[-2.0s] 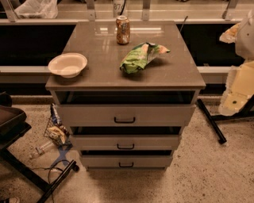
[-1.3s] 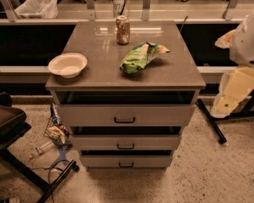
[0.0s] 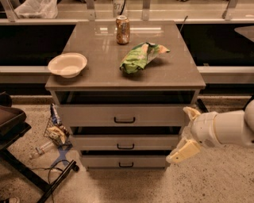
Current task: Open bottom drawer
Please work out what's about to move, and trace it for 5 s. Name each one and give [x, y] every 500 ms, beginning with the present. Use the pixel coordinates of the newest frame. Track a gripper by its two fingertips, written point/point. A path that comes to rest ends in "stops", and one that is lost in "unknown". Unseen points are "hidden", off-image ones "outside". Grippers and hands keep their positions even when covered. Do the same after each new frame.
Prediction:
robot gripper with yellow fingers: [185, 109]/[168, 160] [183, 113]/[165, 162] [182, 123]/[166, 171] [181, 136]/[167, 181] [179, 143]/[166, 185] [177, 148]/[165, 188] [173, 149]/[161, 187] [166, 151]/[154, 186] [160, 153]/[149, 186] [158, 153]/[148, 185] [153, 151]/[144, 182]

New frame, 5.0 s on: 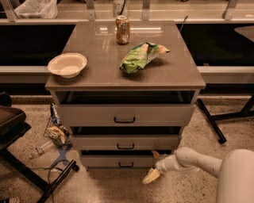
gray drawer with black handle: [126, 160] [126, 160] [126, 160] [126, 161] [125, 163] [125, 164] [125, 164] [125, 167] [126, 168] [126, 170] [126, 171]
robot gripper with yellow fingers: [153, 151]/[144, 182] [149, 151]/[140, 181] [146, 153]/[137, 178] [145, 154]/[139, 171] [143, 159]/[140, 169] [141, 163]/[140, 170] [140, 163]/[139, 170] [142, 168]/[141, 175] [143, 172]/[142, 178] [144, 175]/[143, 181] [146, 178]/[145, 184]

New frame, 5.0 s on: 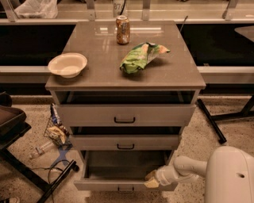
gray drawer with black handle: [126, 171] [126, 170] [126, 170] [126, 170] [126, 170] [126, 170] [126, 170] [126, 172] [126, 177] stops
robot gripper with yellow fingers: [146, 178]/[145, 184] [144, 176]/[144, 180] [144, 176]/[144, 178] [144, 175]/[144, 178] [147, 170]/[147, 172] [150, 164]/[150, 166] [149, 167]/[149, 169] [150, 176]/[150, 178] [151, 187]/[151, 189] [151, 188]/[151, 191] [150, 189]/[150, 191]

